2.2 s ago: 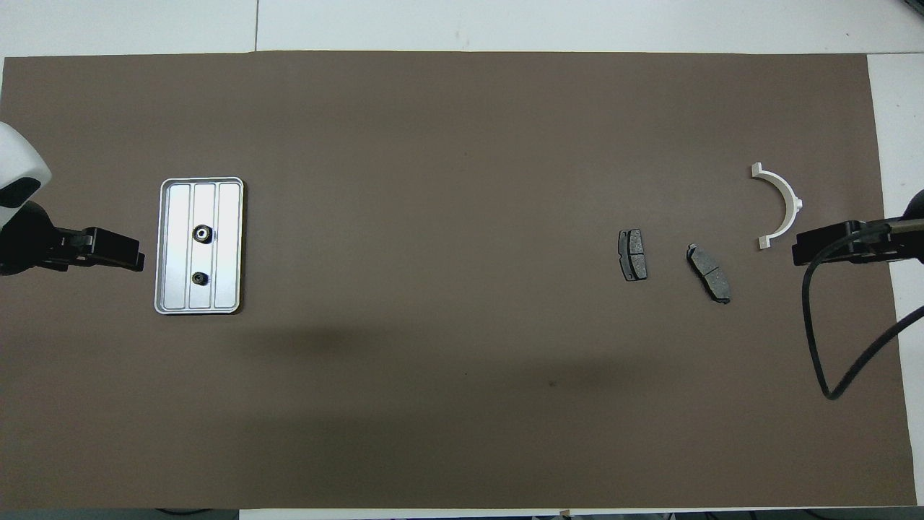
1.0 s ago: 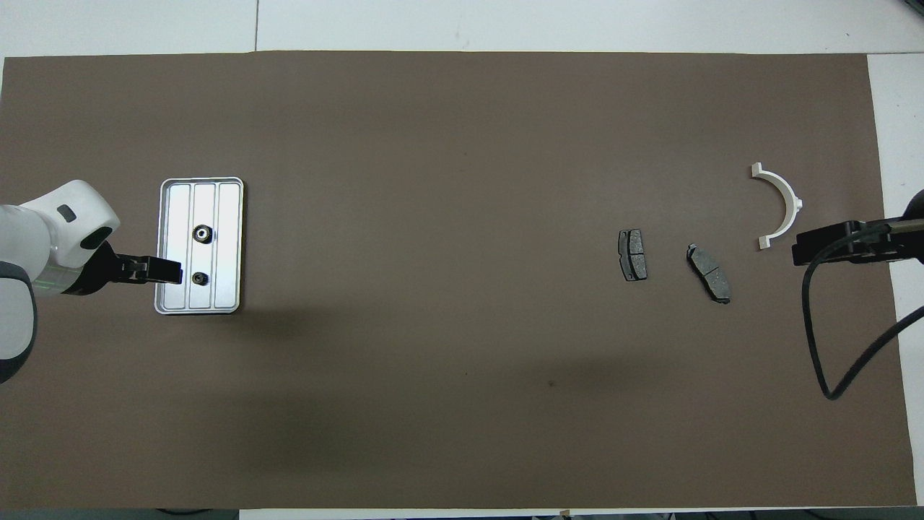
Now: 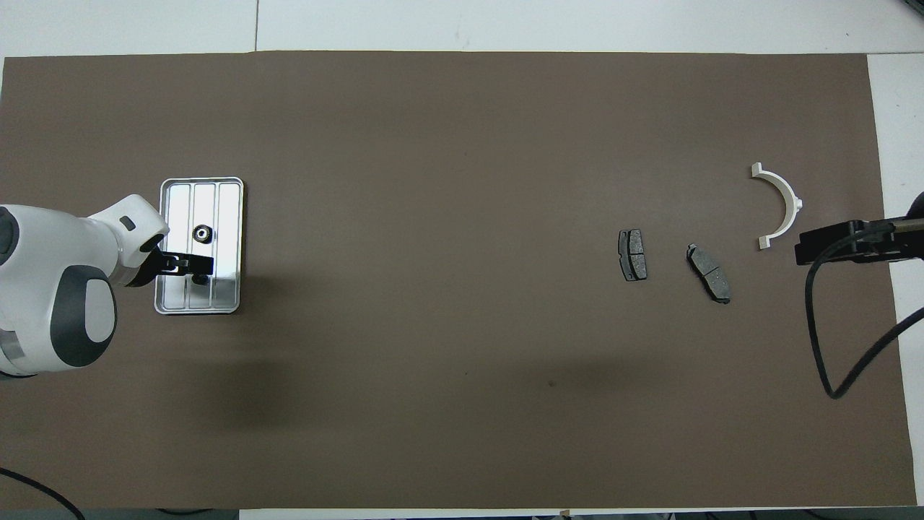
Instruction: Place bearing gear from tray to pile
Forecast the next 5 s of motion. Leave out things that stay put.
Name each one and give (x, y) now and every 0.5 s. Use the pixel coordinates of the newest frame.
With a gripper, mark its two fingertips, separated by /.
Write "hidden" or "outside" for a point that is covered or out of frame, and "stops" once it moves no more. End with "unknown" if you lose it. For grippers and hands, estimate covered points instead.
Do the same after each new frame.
robot's left gripper: (204, 265)/(152, 264) (210, 272)/(160, 271) (212, 277)/(165, 277) (213, 279)/(167, 278) (212, 281)/(171, 280) (211, 279)/(175, 278) (212, 277)/(181, 277) (201, 273)/(189, 272) (275, 219)/(260, 221) (418, 246)/(405, 250) (415, 236)/(404, 239)
robot's right gripper: (890, 251)/(803, 254) (883, 254)/(798, 257) (804, 233)/(733, 238) (711, 227)/(650, 230) (696, 224)/(638, 227) stops

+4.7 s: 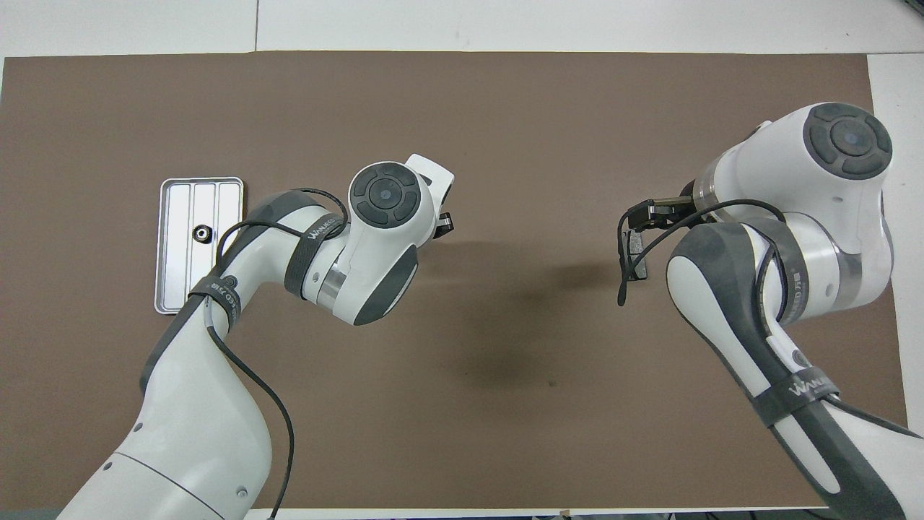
black bearing gear with silver centre: (202, 233) (202, 233) (202, 233) (202, 233) (202, 233) (202, 233) (202, 233) (202, 233) (202, 233) (187, 211) (176, 187)
robot's left gripper: (418, 235)/(405, 239) (416, 237)/(405, 241) (417, 239)/(404, 243) (381, 215)/(329, 228) (195, 205)/(136, 212) (216, 204)/(163, 209) (216, 216)/(166, 221) (222, 234)/(173, 239) (209, 234)/(191, 236) (195, 216)/(176, 218) (184, 189)/(163, 192)
robot's right gripper: (698, 224)/(640, 225) (699, 224)/(640, 225) (700, 224)/(642, 224) (701, 224)/(642, 224) (698, 224)/(640, 225) (623, 239)/(566, 229) (514, 269)/(462, 249) (464, 271)/(416, 249) (449, 252)/(406, 228) (438, 253)/(396, 231) (433, 250)/(401, 234)

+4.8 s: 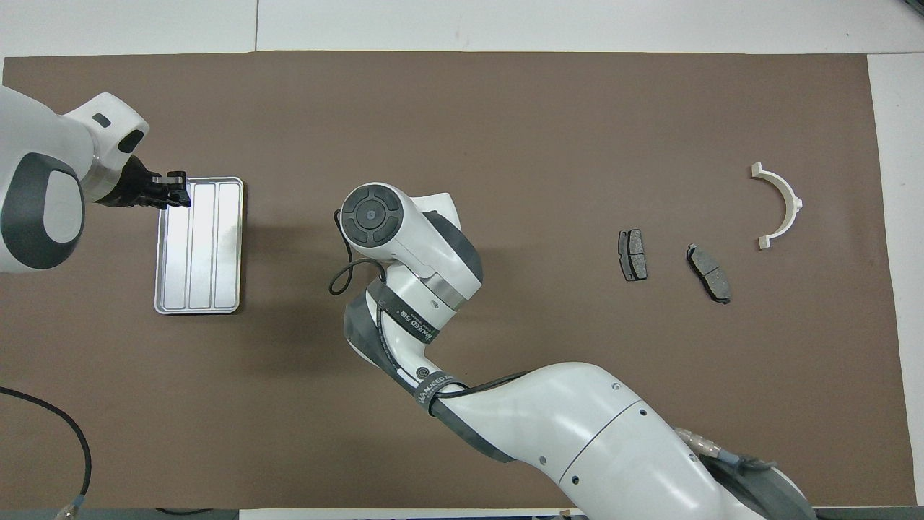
black bearing gear with silver centre: (175, 192) (180, 177) (197, 176) hidden hidden hidden (422, 253) (422, 253) (422, 253) hidden hidden
robot's left gripper: (181, 195)/(161, 198) (201, 185)/(180, 189) (206, 185)/(185, 189) (323, 210)/(303, 216) (424, 246)/(406, 253) (427, 247)/(410, 253) (430, 249)/(407, 256) (403, 218)/(348, 237) (150, 162)/(74, 180) (81, 209)/outside (92, 218)/(12, 227)
robot's right gripper: (433, 252)/(399, 234) (424, 244)/(411, 237) (460, 220)/(449, 215) (649, 144)/(634, 143) (684, 163)/(671, 164) (680, 173)/(667, 173) (695, 168)/(649, 171) (651, 182)/(592, 178) (510, 250)/(458, 229) (459, 261)/(415, 237) (449, 268)/(407, 245)

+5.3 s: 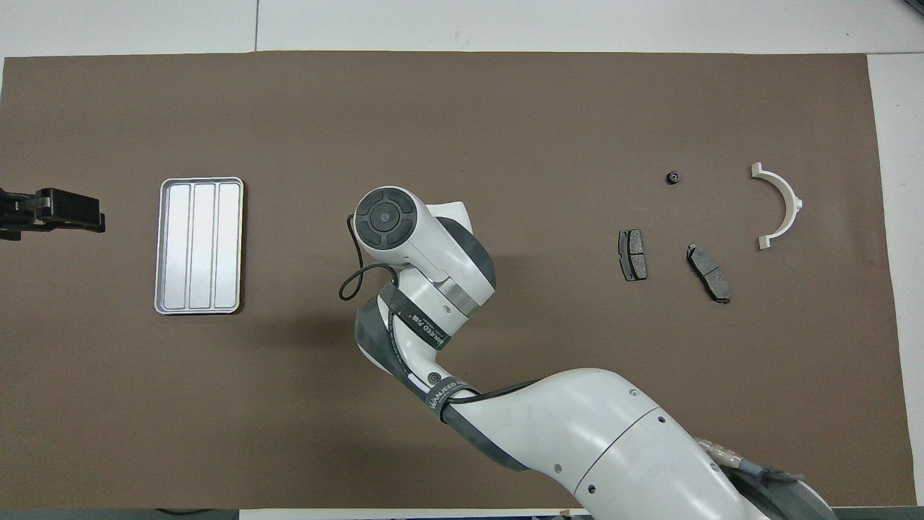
robot's left gripper: (94, 222)/(14, 231) (99, 236)/(19, 245) (106, 249)/(27, 258) (109, 251)/(31, 259) (109, 252)/(31, 260) (109, 252)/(31, 260) (109, 252)/(31, 260) (113, 252)/(35, 259) (114, 252)/(36, 259) (116, 249)/(38, 258) (134, 247)/(56, 254)
robot's right gripper: (439, 261)/(413, 246) (447, 251)/(431, 242) (630, 163)/(608, 161) (647, 175)/(628, 175) (647, 183)/(629, 183) (658, 180)/(618, 180) (666, 178)/(616, 177) (674, 177)/(622, 176) (738, 181)/(676, 181) (830, 252)/(747, 252) (834, 268)/(749, 268)

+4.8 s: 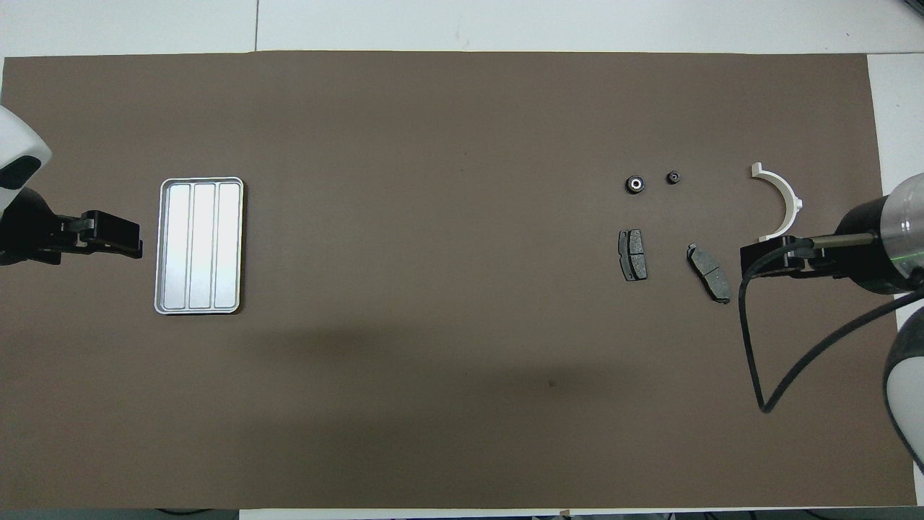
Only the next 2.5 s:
robot's right gripper: (833, 268)/(748, 269) (837, 267)/(753, 267) (837, 267)/(753, 267) (845, 266)/(761, 264) (860, 264)/(775, 261) (863, 264)/(778, 260)

